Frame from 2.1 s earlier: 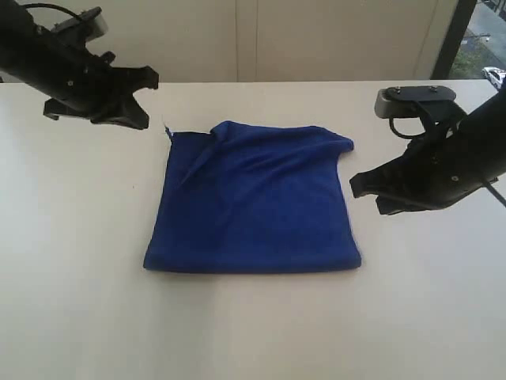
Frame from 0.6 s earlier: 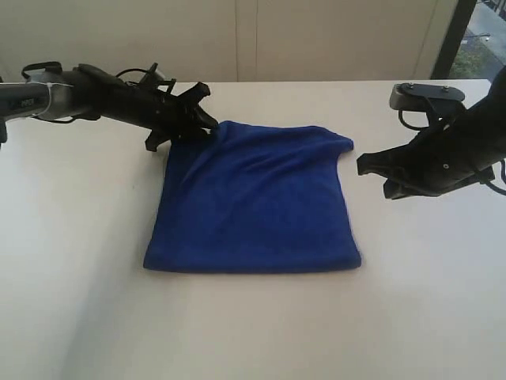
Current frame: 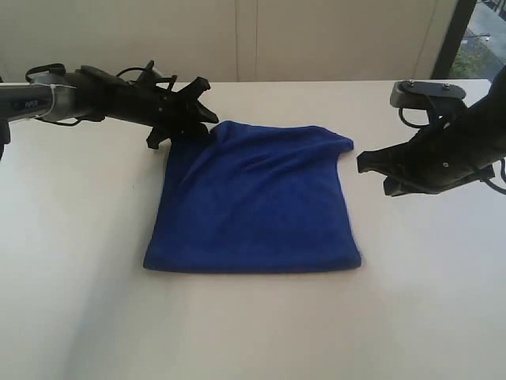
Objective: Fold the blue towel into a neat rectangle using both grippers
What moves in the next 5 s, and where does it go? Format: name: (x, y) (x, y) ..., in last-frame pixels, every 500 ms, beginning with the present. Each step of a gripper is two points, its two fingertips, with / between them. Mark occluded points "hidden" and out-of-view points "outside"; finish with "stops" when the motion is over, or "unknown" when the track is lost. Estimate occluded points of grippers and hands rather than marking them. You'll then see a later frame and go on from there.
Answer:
robot's left gripper: (209, 132)/(221, 116) (211, 134)/(223, 118) (216, 127)/(218, 125) (210, 104)/(212, 102) (187, 106)/(189, 105) (176, 120)/(178, 119) (171, 124)/(173, 123) (173, 139)/(175, 138) stops
robot's right gripper: (388, 190)/(388, 190) (388, 189)/(388, 189) (388, 189)/(388, 189) (388, 189)/(388, 189) (388, 188)/(388, 188) (389, 183)/(389, 183) (385, 164)/(385, 164) (346, 118)/(350, 119) (314, 123)/(324, 128) (316, 127)/(326, 130) (314, 123)/(325, 127)

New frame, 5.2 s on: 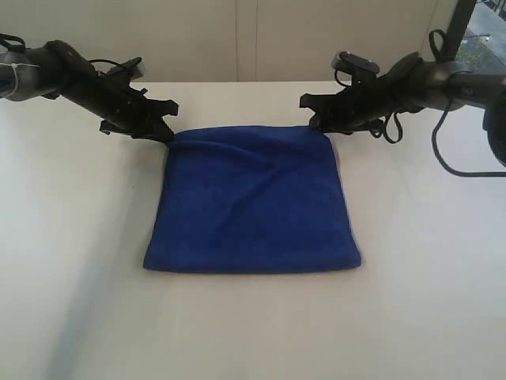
robot's left gripper: (173, 139)/(175, 138) (172, 137)/(174, 136) (169, 135)/(176, 132) (145, 121)/(166, 113) (171, 142)/(173, 141) (176, 147)/(178, 147) (175, 155)/(178, 155) (175, 160)/(177, 159) (165, 160)/(189, 158) (172, 169)/(193, 166) (173, 169)/(189, 168)
robot's right gripper: (310, 125)/(321, 129) (318, 120)/(319, 121) (320, 119)/(325, 120) (331, 115)/(351, 121) (365, 136)/(378, 139) (369, 167)/(383, 170) (372, 175)/(385, 178) stops

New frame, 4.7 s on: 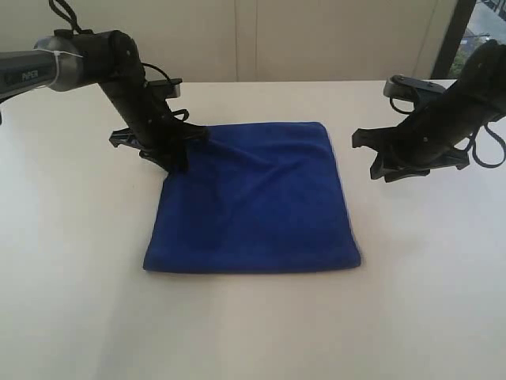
robot's left gripper: (173, 169)/(190, 167) (176, 169)/(180, 169) (163, 169)/(173, 169) (156, 170)/(180, 170) (164, 170)/(186, 168) (173, 169)/(178, 169) (147, 160)/(166, 162) (111, 156)/(127, 161) (92, 93)/(95, 93) (46, 155)/(50, 155) (134, 164)/(137, 164)
robot's right gripper: (372, 175)/(386, 177) (372, 174)/(386, 177) (372, 174)/(386, 177) (372, 174)/(386, 177) (372, 174)/(386, 177) (372, 174)/(386, 176) (372, 174)/(386, 176) (372, 177)/(385, 179) (359, 153)/(359, 153) (367, 174)/(367, 174) (314, 140)/(314, 140)

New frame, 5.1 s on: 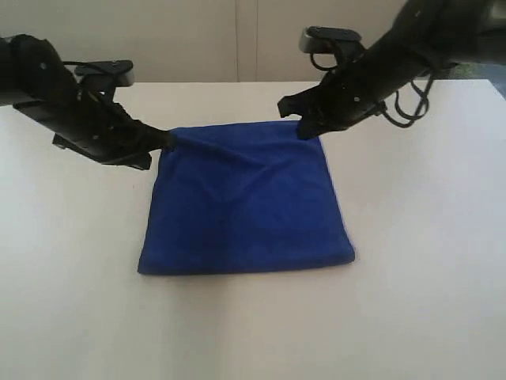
blue towel: (242, 200) (242, 200) (240, 202) (233, 204) (231, 204) (234, 203) stops
robot's left gripper: (146, 162)/(149, 161) (179, 161)/(181, 161) (170, 181)/(172, 181) (158, 161)/(160, 161) (165, 164)/(167, 164) (164, 174)/(166, 173) (163, 174)/(165, 173) (149, 153)/(151, 153) (122, 166)/(125, 166) (132, 210)/(135, 210) (164, 236)/(166, 237)
robot's right gripper: (300, 135)/(300, 135) (267, 124)/(267, 124) (281, 141)/(281, 140) (280, 104)/(280, 104) (271, 131)/(271, 131) (282, 135)/(282, 135) (285, 136)/(286, 136) (297, 120)/(297, 120) (311, 96)/(311, 96) (323, 154)/(323, 154) (338, 229)/(338, 229)

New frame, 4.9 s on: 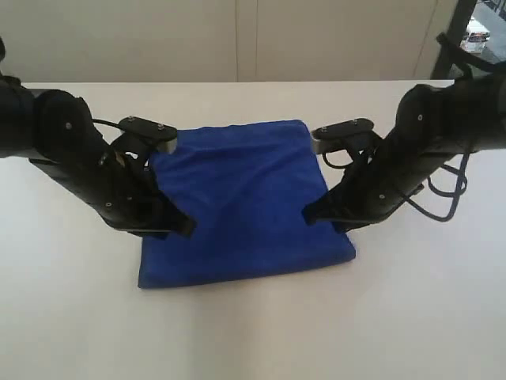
blue towel: (236, 204) (236, 205) (236, 207) (237, 211) (237, 211) (237, 211) (237, 211) (237, 211) (237, 222) (237, 199) (234, 188)
robot's left gripper: (164, 228)/(166, 229) (161, 258)/(164, 259) (148, 260)/(150, 261) (136, 217)/(138, 219) (135, 252)/(136, 255) (142, 252)/(146, 285) (141, 261)/(143, 295) (140, 284)/(140, 295) (132, 296)/(132, 300) (135, 222)/(135, 226) (138, 150)/(140, 154)
robot's right gripper: (336, 225)/(336, 225) (340, 248)/(340, 248) (333, 261)/(334, 261) (341, 227)/(341, 227) (342, 266)/(347, 250) (334, 292)/(335, 269) (333, 288)/(335, 266) (334, 298)/(335, 277) (335, 295)/(335, 293) (344, 210)/(344, 209) (324, 140)/(325, 139)

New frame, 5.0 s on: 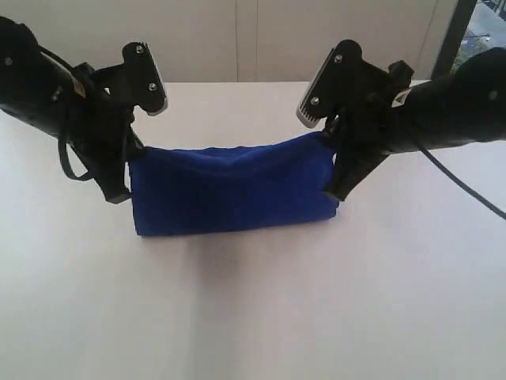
blue towel: (234, 188) (236, 178) (237, 168) (237, 168) (237, 176) (237, 175) (237, 175) (237, 177) (236, 179) stops
robot's left gripper: (138, 150)/(140, 154) (146, 136)/(148, 139) (152, 124)/(154, 127) (159, 122)/(166, 133) (153, 121)/(169, 145) (159, 124)/(161, 125) (161, 181)/(163, 182) (154, 189)/(156, 190) (149, 177)/(150, 178) (171, 165)/(173, 166) (175, 150)/(177, 151)
robot's right gripper: (324, 140)/(325, 139) (324, 117)/(325, 117) (312, 114)/(312, 113) (308, 111)/(311, 108) (301, 121)/(320, 101) (309, 120)/(309, 120) (319, 181)/(319, 181) (327, 198)/(327, 198) (330, 183)/(330, 183) (331, 167)/(331, 167) (330, 165)/(330, 165)

